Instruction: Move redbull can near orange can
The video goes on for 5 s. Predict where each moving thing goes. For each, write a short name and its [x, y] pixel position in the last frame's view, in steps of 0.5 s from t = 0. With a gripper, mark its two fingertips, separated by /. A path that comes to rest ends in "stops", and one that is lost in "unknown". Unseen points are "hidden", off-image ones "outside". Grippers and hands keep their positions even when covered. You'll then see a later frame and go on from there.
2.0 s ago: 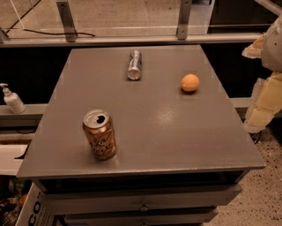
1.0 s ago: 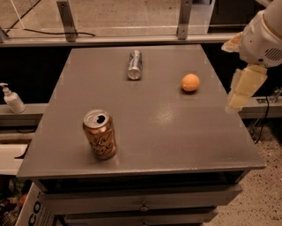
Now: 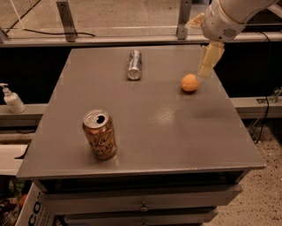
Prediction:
robot gripper: [186, 26]/[200, 79] [181, 26]/[196, 80] [171, 26]/[188, 80] [150, 32]/[177, 81] [132, 43]/[170, 83] [120, 46]/[162, 79] [111, 47]/[156, 72] [112, 49]/[154, 70] [118, 54]/[154, 70] [128, 59]/[145, 67] [130, 60]/[146, 67]

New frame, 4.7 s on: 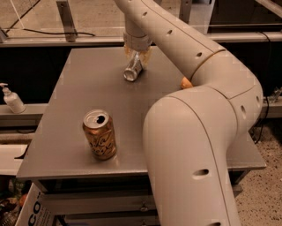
silver Red Bull can: [134, 67] [136, 68] [138, 68] [147, 71] [159, 79] [169, 89] [173, 98] [168, 101] [159, 112] [147, 123] [136, 130]
robot gripper: [129, 60]/[145, 67] [131, 60]/[146, 67] [133, 61]/[148, 68] [142, 63]/[158, 71] [154, 69]/[170, 79] [164, 78]/[180, 89] [167, 86]/[185, 97] [162, 90]/[179, 101] [153, 100]/[171, 113] [141, 110]/[159, 124] [131, 115]/[149, 129]

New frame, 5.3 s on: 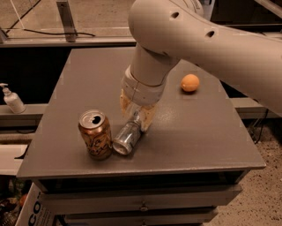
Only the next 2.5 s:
silver Red Bull can: [130, 132] [124, 132] [119, 129] stops
orange LaCroix can: [96, 135] [89, 135] [82, 134] stops
robot gripper: [125, 117]/[143, 131] [119, 118]/[138, 131] [112, 115]/[132, 130] [111, 104]/[146, 130] [110, 92]/[160, 129] [109, 84]/[170, 129]

